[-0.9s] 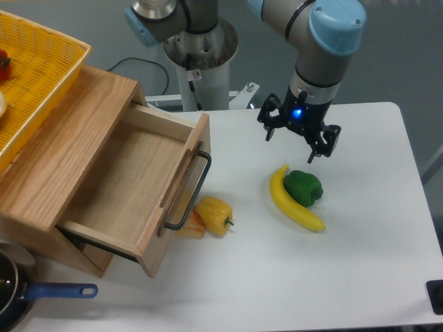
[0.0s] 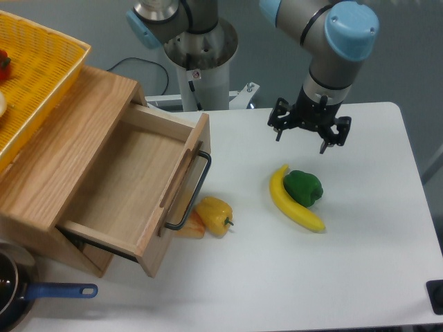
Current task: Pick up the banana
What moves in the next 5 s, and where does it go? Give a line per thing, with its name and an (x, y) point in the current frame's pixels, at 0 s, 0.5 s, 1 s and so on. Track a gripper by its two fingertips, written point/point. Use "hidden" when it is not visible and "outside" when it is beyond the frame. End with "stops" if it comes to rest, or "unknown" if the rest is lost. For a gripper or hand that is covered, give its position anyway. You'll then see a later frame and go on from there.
gripper: (319, 149)/(279, 139) (326, 155)/(288, 160) (327, 172)/(292, 179) (318, 196)/(285, 206) (315, 205)/(283, 214) (316, 207)/(285, 217) (311, 209)/(280, 219) (308, 209)/(278, 218) (306, 209)/(277, 218) (300, 208)/(271, 216) (301, 208)/(271, 215)

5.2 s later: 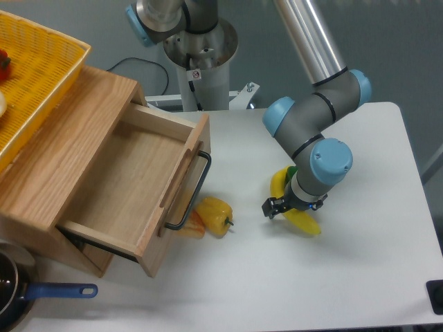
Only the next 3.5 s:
yellow banana: (289, 205) (287, 206) (288, 207) (288, 207) (287, 206) (278, 206) (267, 205) (265, 203)
green bell pepper: (305, 182) (309, 181) (333, 199) stops
gripper: (300, 208)/(271, 215) (296, 210)/(276, 214) (294, 212)/(282, 214) (291, 213)/(282, 214) (290, 211)/(281, 213) (278, 214)/(267, 214) (266, 216)/(256, 215) (265, 210)/(254, 208)

